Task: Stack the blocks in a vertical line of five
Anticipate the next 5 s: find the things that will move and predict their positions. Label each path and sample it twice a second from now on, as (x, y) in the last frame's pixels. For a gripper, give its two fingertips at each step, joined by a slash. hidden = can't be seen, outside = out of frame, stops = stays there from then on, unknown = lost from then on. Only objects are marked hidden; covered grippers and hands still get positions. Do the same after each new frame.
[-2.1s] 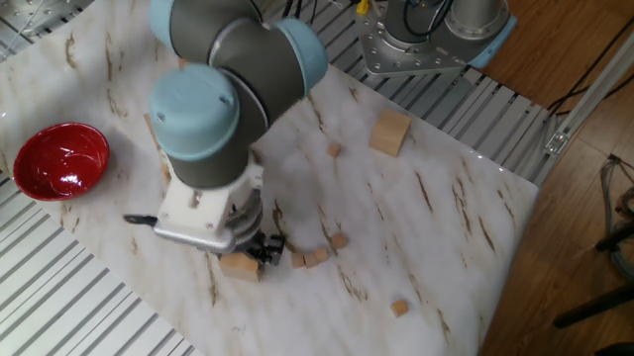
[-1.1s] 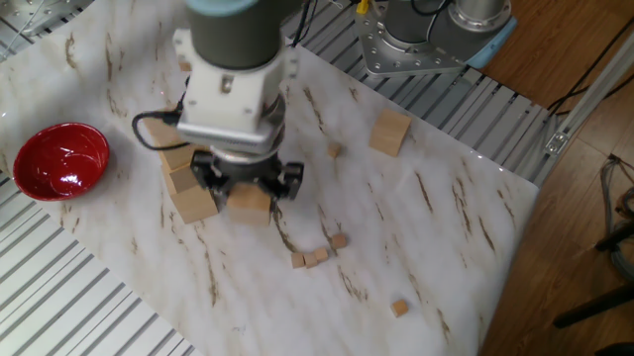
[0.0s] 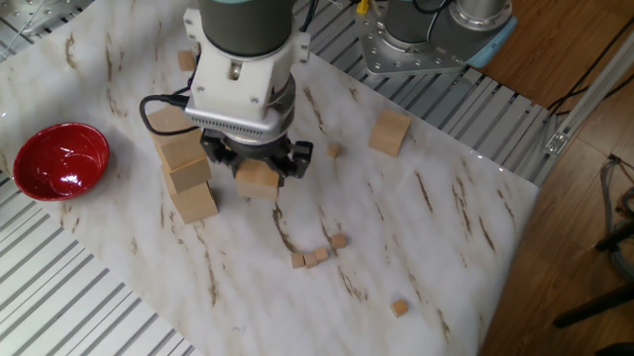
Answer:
large wooden cube: (258, 180) (256, 165) (254, 150) (245, 121) (216, 85) (183, 68) (199, 70) (192, 81) (182, 85) stops
gripper: (274, 177)/(248, 172) (270, 168)/(244, 162) (274, 161)/(247, 156) (268, 125)/(240, 120) (235, 84)/(208, 81) (199, 70)/(172, 68) (212, 70)/(189, 69) (205, 84)/(186, 81) (196, 89)/(176, 86) (196, 90)/(176, 87) (200, 86)/(179, 85)

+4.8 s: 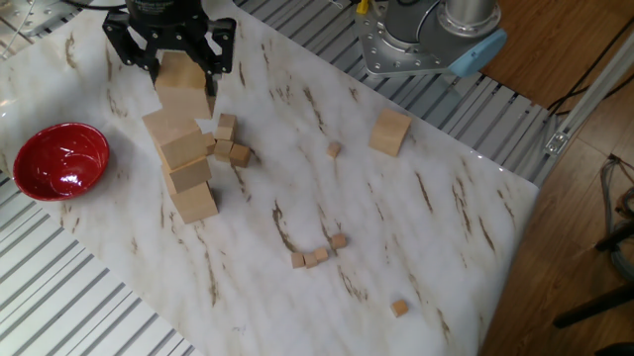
large wooden cube: (184, 85) (184, 84) (184, 82) (184, 81) (183, 89) (170, 94) (163, 102) (161, 107) stops
gripper: (199, 88)/(178, 86) (195, 79)/(172, 79) (192, 71)/(166, 74) (200, 78)/(173, 83) (199, 86)/(171, 93) (188, 89)/(161, 97) (179, 96)/(152, 105) (177, 101)/(147, 111) (179, 106)/(149, 116) (187, 103)/(157, 113) (181, 100)/(152, 110)

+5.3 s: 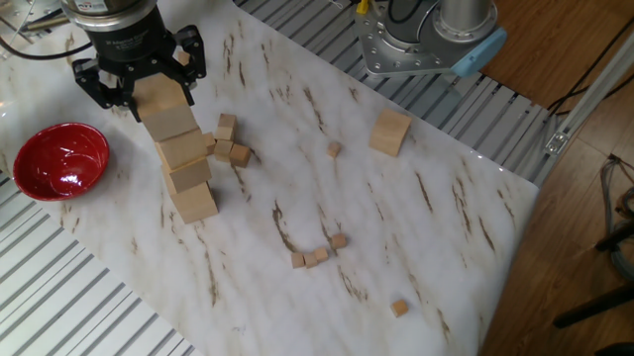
gripper: (181, 101)/(152, 111) (182, 102)/(153, 112) (184, 103)/(155, 113) (184, 104)/(154, 114) (182, 103)/(152, 113) (182, 103)/(151, 114) (183, 103)/(148, 115) (188, 101)/(145, 116) (190, 101)/(145, 117) (189, 98)/(144, 114) (192, 93)/(140, 113)

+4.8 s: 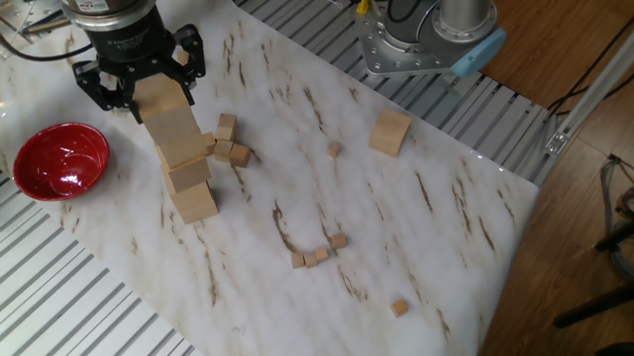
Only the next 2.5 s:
gripper: (189, 96)/(143, 113) (195, 92)/(139, 113) (203, 85)/(140, 111) (202, 74)/(139, 98) (194, 72)/(129, 95) (185, 62)/(118, 81)

